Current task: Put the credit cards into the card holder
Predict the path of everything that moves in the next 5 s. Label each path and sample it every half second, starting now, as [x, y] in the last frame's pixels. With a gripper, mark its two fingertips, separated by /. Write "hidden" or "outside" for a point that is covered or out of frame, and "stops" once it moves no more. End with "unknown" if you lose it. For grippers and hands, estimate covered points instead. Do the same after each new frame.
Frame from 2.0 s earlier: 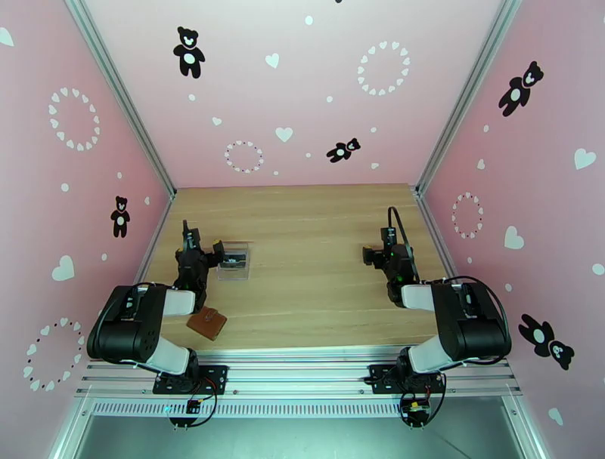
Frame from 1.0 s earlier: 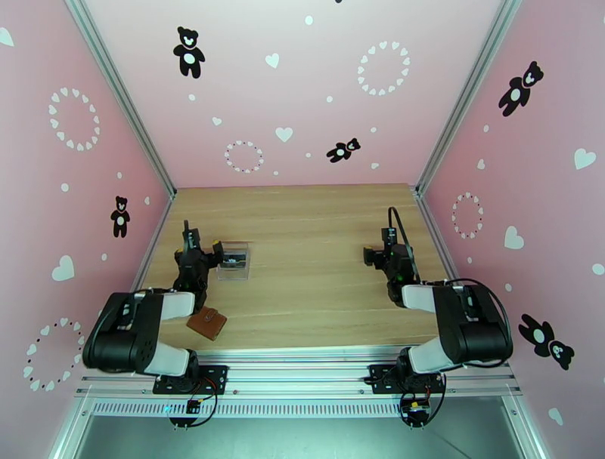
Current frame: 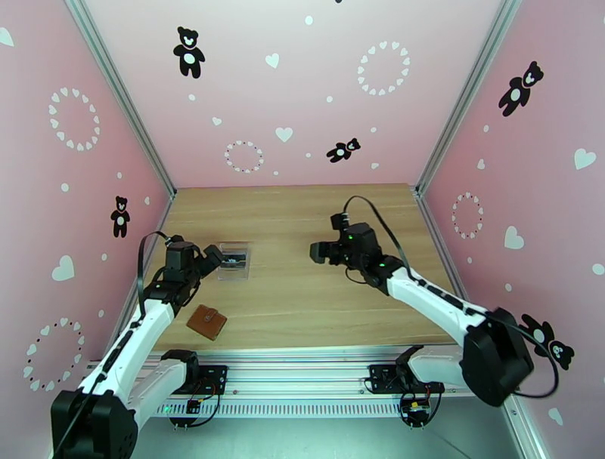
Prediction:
clear plastic box with cards: [233, 261] [238, 258] [243, 255] [247, 253] [248, 253] [247, 253] [246, 254] [244, 255] [248, 257] [295, 254] [351, 249]
left gripper: [189, 255]/[218, 253] [204, 251]/[227, 249] [218, 247]/[237, 245] [224, 244]/[240, 242] [215, 245]/[230, 243] [214, 249]/[228, 248] [213, 249]/[228, 249] [212, 250]/[227, 250] [210, 253]/[225, 253] stops
right gripper: [314, 253]/[341, 248] [303, 260]/[327, 254] [291, 267]/[314, 260] [279, 259]/[298, 251] [261, 238]/[277, 229] [258, 240]/[271, 233] [259, 241]/[269, 236] [259, 242]/[267, 239] [266, 247]/[270, 247] [312, 248]/[316, 248] [369, 248]/[372, 246]

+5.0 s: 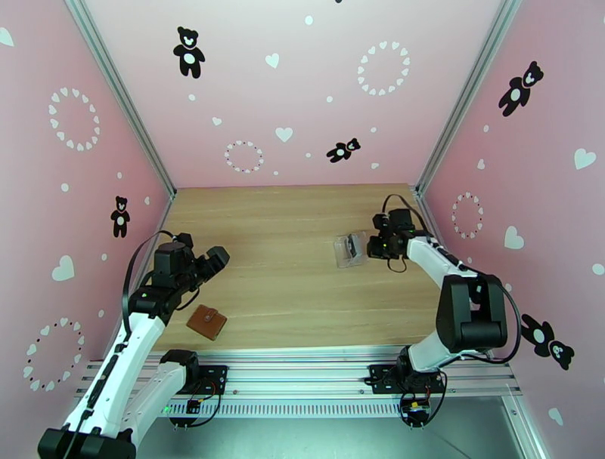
brown leather card holder: [206, 322] [206, 322] [206, 322] [206, 322] [206, 322] [212, 316] [220, 301] [224, 299] [237, 290] [277, 270] [286, 280]
left gripper: [211, 255]/[226, 255] [212, 256]/[227, 256] [211, 257]/[226, 257] [194, 272]/[207, 279] [195, 314]/[199, 317] [229, 300]/[234, 306] [246, 284]/[251, 290] [223, 294]/[227, 299] [241, 281]/[245, 287] [275, 262]/[277, 269] [277, 267]/[279, 274]
right gripper: [369, 248]/[372, 246] [381, 249]/[383, 247] [377, 249]/[382, 244] [365, 241]/[372, 235] [352, 246]/[359, 239] [351, 246]/[358, 240] [342, 250]/[350, 243] [324, 257]/[331, 251] [321, 259]/[329, 252] [318, 259]/[326, 252] [311, 267]/[318, 261]

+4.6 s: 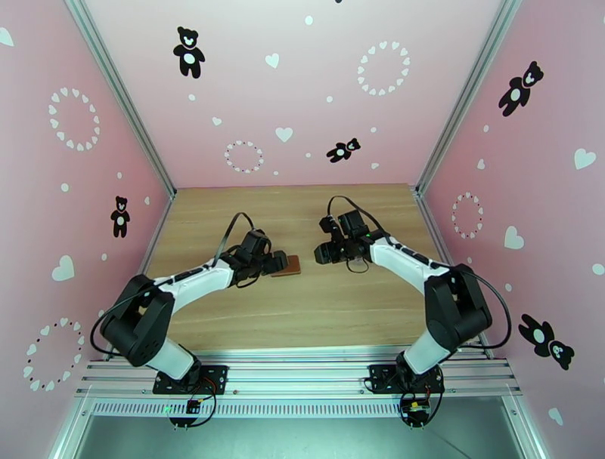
brown leather card holder: [285, 266] [287, 283] [289, 300] [291, 316] [291, 316] [292, 315] [295, 311] [300, 314] stops
left gripper: [282, 258]/[284, 265] [276, 269]/[278, 277] [270, 281]/[272, 288] [264, 293]/[267, 299] [281, 324]/[282, 332] [288, 332]/[288, 338] [283, 314]/[283, 320] [283, 308]/[284, 315] [282, 313]/[283, 320] [288, 320]/[288, 326] [286, 321]/[286, 328]
right gripper: [318, 259]/[325, 252] [309, 269]/[316, 263] [300, 280]/[306, 274] [291, 290]/[297, 285] [291, 290]/[297, 286] [289, 291]/[294, 287] [295, 302]/[300, 298] [301, 310]/[305, 306] [302, 309]/[306, 304] stops

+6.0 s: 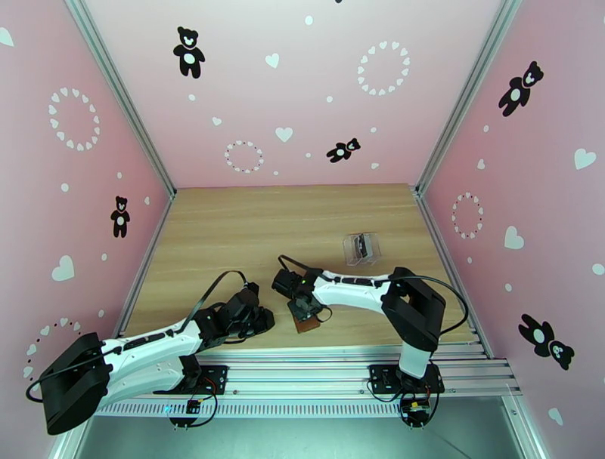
brown leather card holder: [304, 315] [304, 315] [303, 313] [294, 314] [284, 318] [288, 313] [293, 310] [290, 312] stops
left gripper: [270, 317]/[271, 324] [270, 317]/[271, 324] [271, 316]/[272, 322] [265, 313]/[266, 320] [264, 309]/[266, 316] [274, 304]/[275, 311] [280, 302]/[281, 308] [290, 301]/[290, 308] [291, 307]/[291, 314] stops
right gripper: [299, 316]/[303, 315] [299, 316]/[302, 315] [304, 306]/[305, 302] [299, 301]/[300, 296] [294, 301]/[295, 296] [304, 294]/[305, 290] [318, 293]/[319, 289] [319, 299]/[320, 295] [321, 299]/[323, 294] [318, 304]/[319, 297] [311, 314]/[312, 308]

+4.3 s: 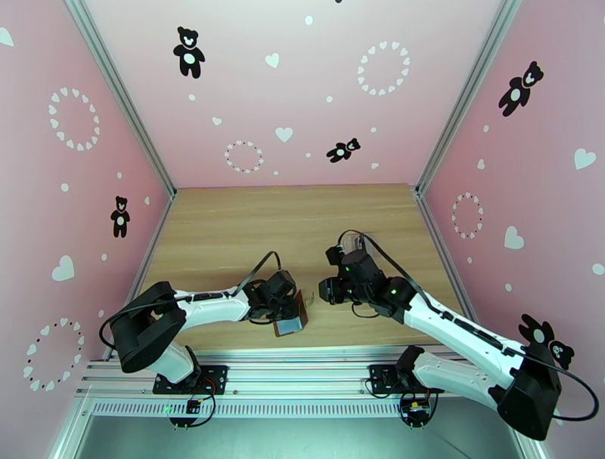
left gripper: [295, 307]/[295, 314] [296, 307]/[296, 314] [290, 308]/[290, 314] [282, 311]/[282, 317] [276, 309]/[276, 315] [276, 300]/[276, 307] [274, 297]/[274, 305] [272, 294]/[272, 303] [265, 297]/[265, 305] [265, 301]/[265, 310] [269, 302]/[269, 310]
right gripper: [322, 297]/[324, 291] [311, 314]/[312, 307] [311, 315]/[312, 310] [309, 314]/[310, 309] [306, 314]/[307, 309] [307, 313]/[309, 309] [322, 294]/[325, 288] [337, 273]/[342, 267] [350, 247]/[357, 242] [356, 242]/[364, 240] [356, 244]/[363, 242]

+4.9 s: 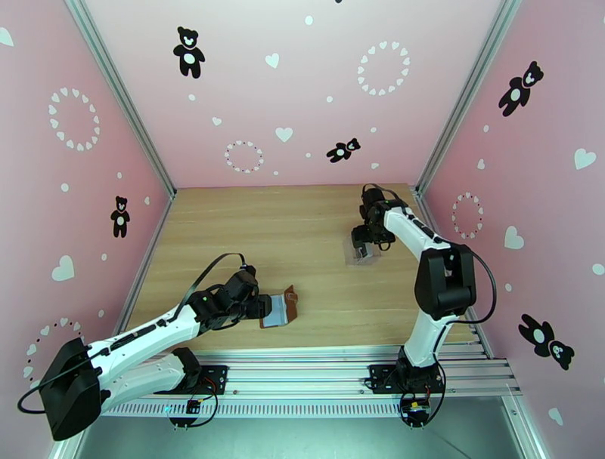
clear plastic box with cards: [362, 248] [362, 248] [363, 248] [365, 248] [369, 248] [371, 248] stops
right gripper: [355, 244]/[363, 242] [356, 245]/[364, 243] [358, 246]/[365, 244] [362, 246]/[368, 244] [365, 245]/[371, 243] [366, 244]/[373, 242] stops

